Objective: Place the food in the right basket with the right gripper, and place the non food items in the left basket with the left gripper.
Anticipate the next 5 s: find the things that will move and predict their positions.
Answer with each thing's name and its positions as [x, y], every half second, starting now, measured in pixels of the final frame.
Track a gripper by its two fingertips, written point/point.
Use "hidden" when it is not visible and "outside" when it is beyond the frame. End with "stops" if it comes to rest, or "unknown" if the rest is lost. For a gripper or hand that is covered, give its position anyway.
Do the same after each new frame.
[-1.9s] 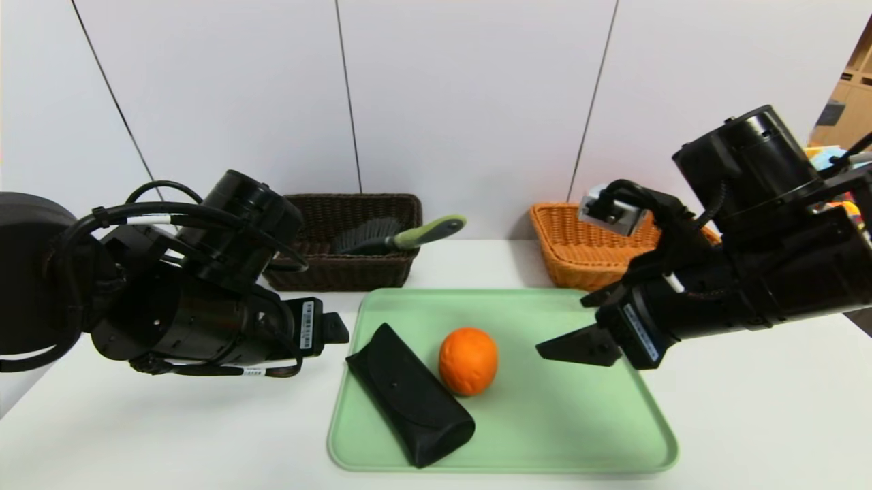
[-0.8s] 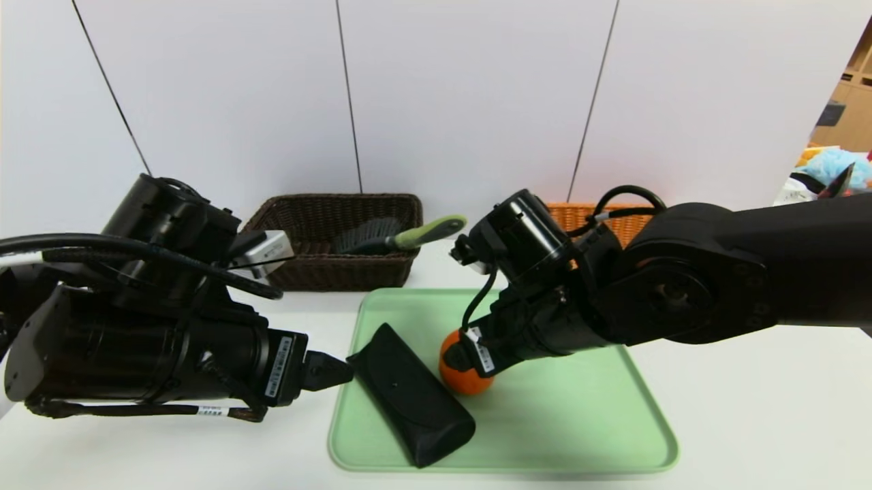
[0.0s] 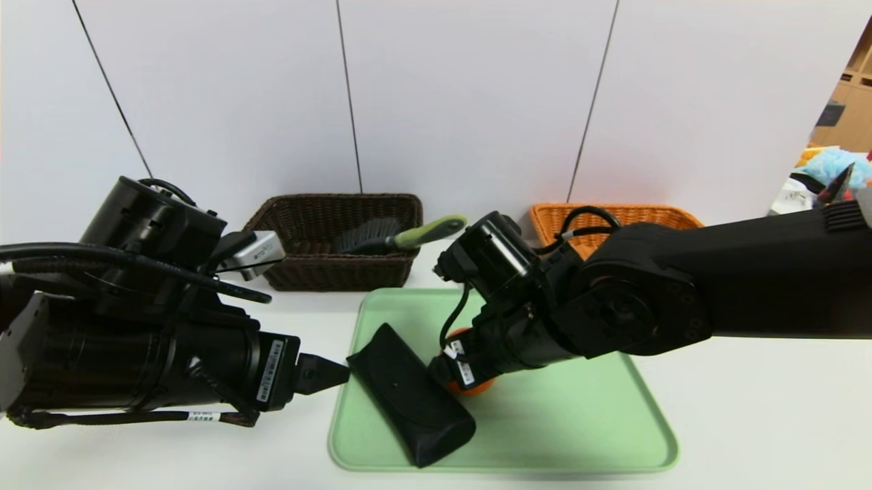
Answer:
orange fruit: [469, 361] [469, 360] [470, 360] [485, 330] [540, 256] [589, 221] [620, 215] [616, 234] [606, 243] stops
robot's left gripper: [266, 365]/[340, 379] [266, 364]/[339, 378] [265, 365]/[338, 379] [262, 366]/[336, 379] [260, 366]/[334, 380] [259, 366]/[333, 380] [259, 367]/[334, 380] [259, 367]/[333, 382] [259, 367]/[333, 382] [260, 359]/[334, 372] [266, 348]/[339, 359]
robot's right gripper: [437, 373]/[499, 341] [438, 378]/[500, 346] [449, 373]/[491, 350] [459, 351]/[499, 332] [526, 260]/[570, 253] [587, 203]/[632, 203] [601, 220]/[642, 220] [600, 236]/[639, 236] [593, 238]/[644, 237] [598, 218]/[658, 218] [591, 218]/[660, 214]

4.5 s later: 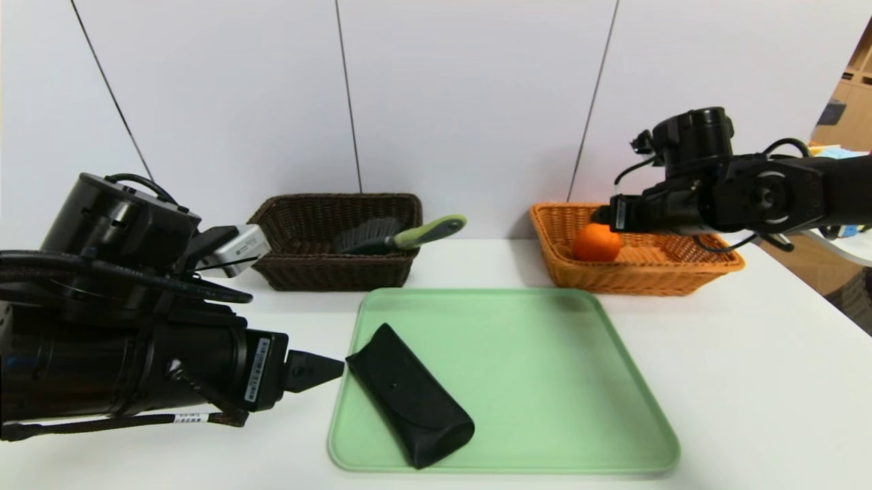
robot's left gripper: [259, 360]/[334, 373] [266, 348]/[339, 360] [269, 356]/[343, 365] [292, 364]/[372, 368] [315, 372]/[400, 377] [315, 378]/[403, 374] [331, 383]/[415, 371] [346, 376]/[427, 359] [354, 374]/[432, 353] [356, 380]/[433, 357] [355, 386]/[429, 361]
robot's right gripper: [598, 220]/[657, 220] [594, 215]/[662, 211] [556, 278]/[623, 265] [538, 322]/[601, 302] [535, 329]/[598, 308] [533, 330]/[595, 309] stops

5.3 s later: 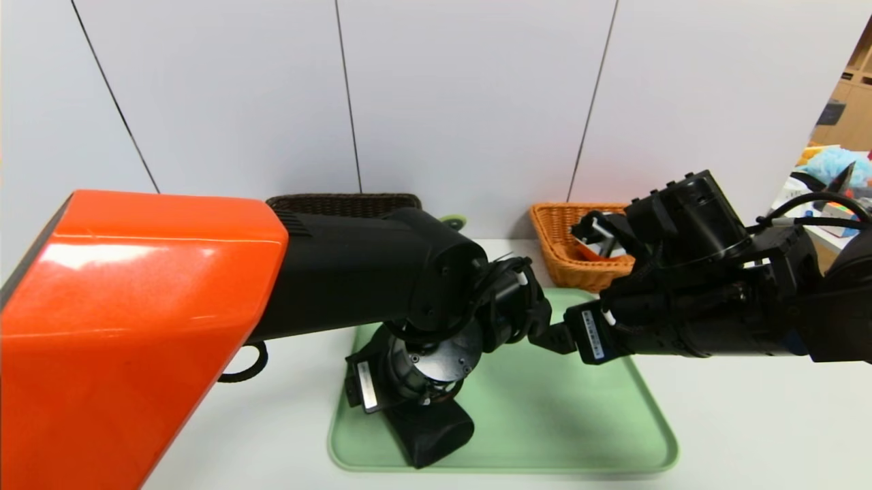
black glasses case: [410, 396] [410, 396] [410, 396] [410, 396] [410, 396] [410, 396] [411, 396] [413, 396] [416, 395] [415, 390] [407, 376]
robot's left gripper: [355, 391]/[428, 367] [356, 394]/[429, 370] [356, 396]/[428, 368] [360, 403]/[432, 371] [367, 403]/[438, 369] [367, 407]/[437, 374] [367, 408]/[436, 376] [366, 409]/[435, 377] [384, 397]/[416, 382] [387, 388]/[411, 377] [378, 370]/[402, 358]

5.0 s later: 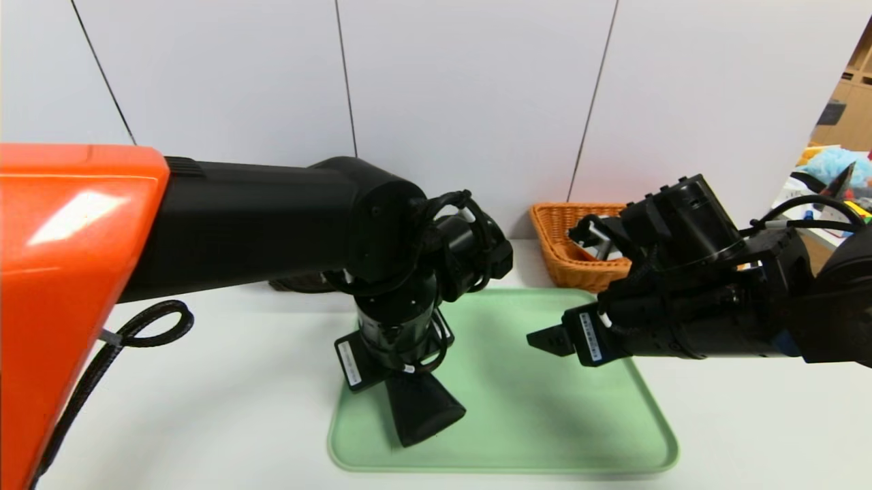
black glasses case: [407, 376] [377, 337] [334, 268] [326, 245] [319, 222] [312, 215] [308, 232] [306, 234] [301, 234] [295, 233] [290, 230]
robot's left gripper: [378, 370]/[402, 358] [344, 333]/[369, 321] [307, 255]/[331, 243] [289, 199]/[309, 189] [295, 187]/[313, 178] [301, 204]/[317, 197] [298, 221]/[313, 214] [299, 222]/[314, 215] [291, 217]/[315, 206] [278, 217]/[320, 198] [242, 201]/[298, 173]
robot's right gripper: [534, 341]/[597, 319] [536, 342]/[598, 320] [540, 345]/[603, 323] [546, 348]/[610, 323] [550, 357]/[613, 330] stops

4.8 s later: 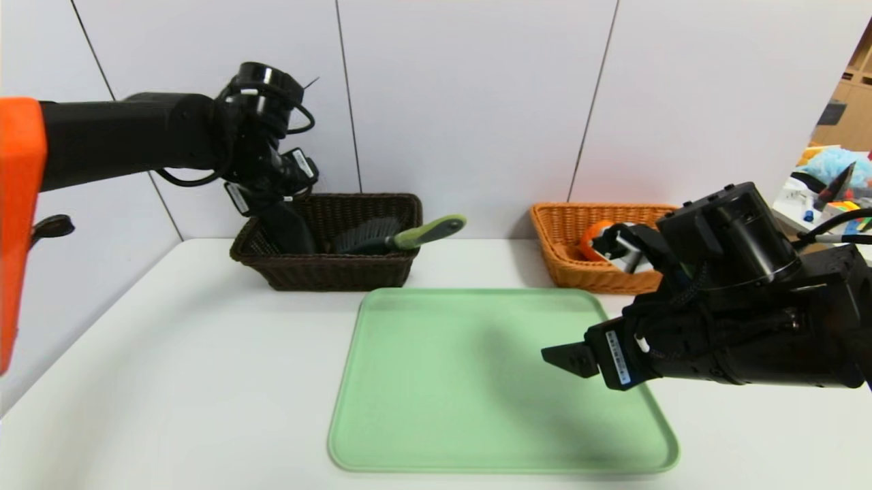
robot's left gripper: [259, 208]/[309, 184] [213, 206]/[277, 171] [172, 259]/[258, 219] [56, 357]/[169, 325] outside/[86, 414] outside/[56, 462] outside outside outside outside outside
robot's right gripper: [549, 357]/[613, 331] [552, 351]/[617, 325] [576, 323]/[644, 298] [669, 342]/[743, 305] [775, 382]/[854, 333] [854, 408]/outside outside outside stops

